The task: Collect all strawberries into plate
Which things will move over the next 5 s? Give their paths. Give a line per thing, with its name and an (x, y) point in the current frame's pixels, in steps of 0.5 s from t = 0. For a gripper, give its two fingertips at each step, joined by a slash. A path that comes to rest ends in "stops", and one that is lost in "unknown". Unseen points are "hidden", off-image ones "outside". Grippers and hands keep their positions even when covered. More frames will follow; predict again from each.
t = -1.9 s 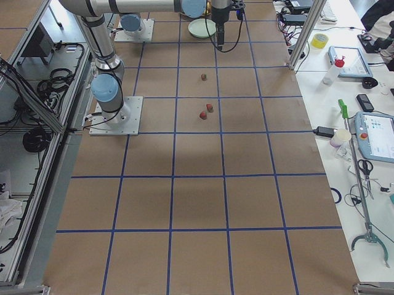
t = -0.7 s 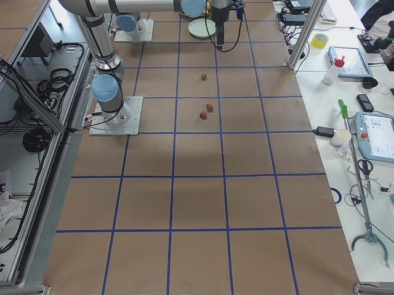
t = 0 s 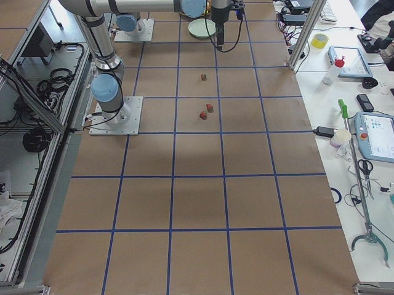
dark red strawberry: (204, 77) (204, 77) (204, 77) (204, 77) (204, 77) (204, 76) (203, 68) (203, 60) (203, 52) hidden hidden
robot's right gripper: (218, 38)/(220, 50) (219, 38)/(220, 50) (219, 43)/(219, 54) (212, 59)/(211, 70) (205, 70)/(204, 80) (202, 74)/(201, 81) (204, 68)/(203, 72) (203, 53)/(202, 57) (201, 50)/(200, 54) (202, 46)/(200, 55) (210, 48)/(209, 58)

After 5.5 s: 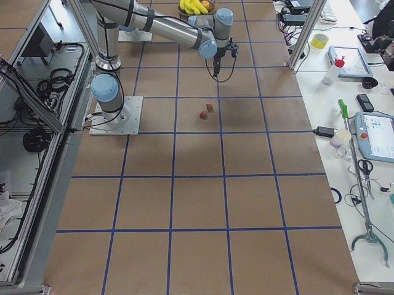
red strawberry: (209, 108) (209, 108) (209, 108) (209, 108) (210, 107) (213, 100) (209, 86) (202, 69) (197, 58) (196, 58) hidden
robot's right gripper: (214, 65)/(215, 76) (212, 85)/(213, 98) (209, 97)/(213, 108) (207, 101)/(210, 112) (207, 104)/(209, 112) (211, 101)/(212, 106) (210, 76)/(209, 80) (200, 60)/(199, 64) (196, 55)/(196, 59) (199, 50)/(198, 61) (210, 62)/(210, 72)

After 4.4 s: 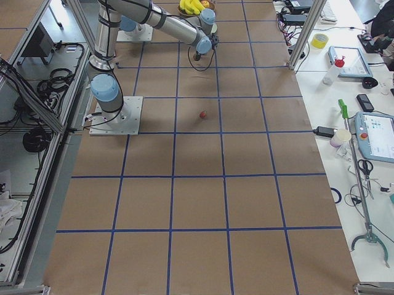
red strawberry: (203, 115) (203, 115) (203, 115) (203, 115) (203, 115) (205, 110) (209, 101) (207, 85) (203, 68) (199, 53) (198, 54)
robot's right gripper: (198, 51)/(196, 60) (209, 58)/(208, 69) (215, 79)/(216, 90) (209, 99)/(212, 112) (201, 107)/(204, 118) (200, 112)/(202, 118) (208, 104)/(208, 108) (206, 73)/(206, 77) (203, 54)/(202, 57) (199, 52)/(198, 55) (199, 51)/(198, 57)

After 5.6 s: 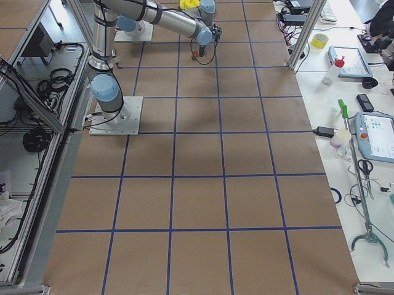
robot's left gripper: outside outside/(205, 2) (209, 10)/(210, 17) (205, 28)/(204, 35) (205, 36)/(204, 43) (207, 42)/(206, 50) (205, 47)/(204, 53) (203, 50)/(202, 53) (214, 34)/(213, 37) (213, 19)/(213, 22) (207, 19)/(206, 22)
robot's right gripper: (204, 44)/(203, 55) (208, 38)/(208, 49) (210, 32)/(210, 44) (211, 32)/(212, 44) (213, 32)/(215, 44) (213, 32)/(215, 44) (215, 32)/(217, 44) stops

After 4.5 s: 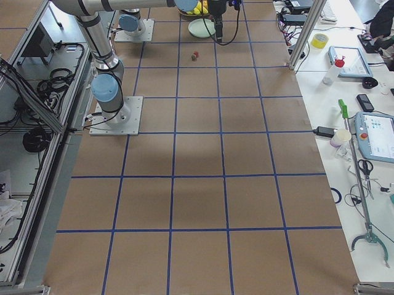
robot's left gripper: (212, 19)/(212, 22) (206, 19)/(206, 22) (206, 21)/(206, 24) (208, 15)/(208, 23) (210, 18)/(210, 24) (206, 30)/(206, 38) (203, 43)/(201, 51) (198, 51)/(196, 58) (196, 52)/(194, 59) stops

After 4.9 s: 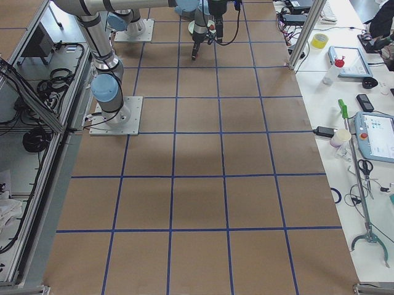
red strawberry: hidden (189, 54) (185, 54) (181, 54) stops
robot's left gripper: (195, 54)/(193, 59) (198, 52)/(197, 57) (198, 53)/(198, 53) (197, 52)/(196, 57) (193, 51)/(194, 58) (192, 53)/(192, 59) (192, 55)/(192, 60) (196, 55)/(196, 57) (208, 39)/(209, 42) (207, 25)/(207, 28) (203, 21)/(203, 24)

